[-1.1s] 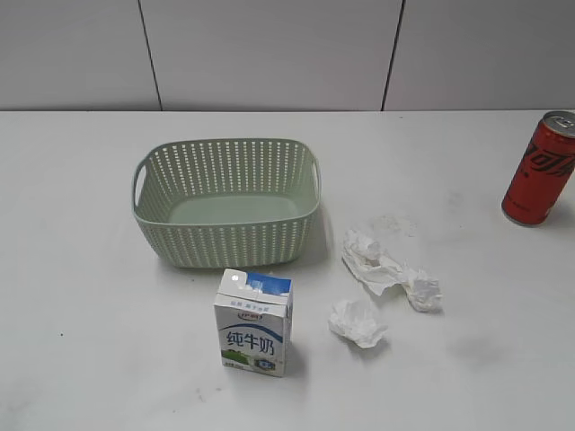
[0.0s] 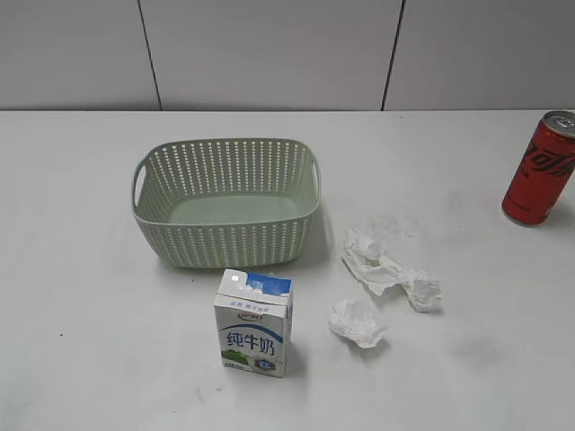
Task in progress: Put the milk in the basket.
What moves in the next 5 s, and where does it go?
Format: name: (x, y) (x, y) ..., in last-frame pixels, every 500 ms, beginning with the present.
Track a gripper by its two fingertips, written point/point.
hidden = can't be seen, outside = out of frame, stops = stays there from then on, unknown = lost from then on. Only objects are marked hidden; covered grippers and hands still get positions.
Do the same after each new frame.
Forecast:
white and blue milk carton: (253, 322) (253, 322) (253, 322) (253, 322) (253, 324) (254, 324) (224, 222) (230, 109) (213, 180) (200, 199) (200, 200)
robot's right gripper: outside (573, 229)/outside (387, 231)/(408, 187) (241, 281)/(256, 226) (244, 328)/(258, 275) (251, 323)/(259, 291) (224, 223)/(232, 192) (228, 110)/(229, 78) (207, 191)/(207, 164) (198, 196)/(204, 149) (266, 76)/(298, 36)

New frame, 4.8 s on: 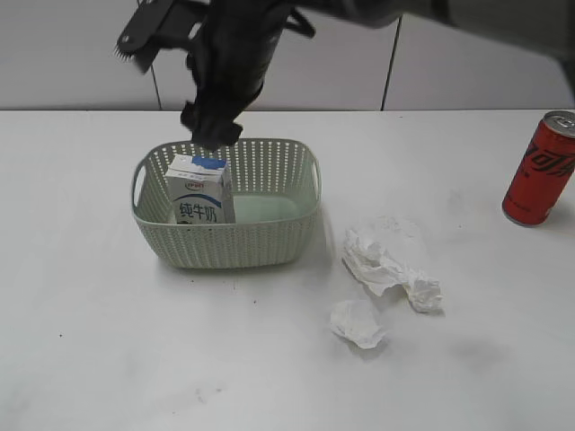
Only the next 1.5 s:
robot's right gripper: (213, 142)/(230, 94) (366, 33)/(411, 5) (559, 10)/outside outside

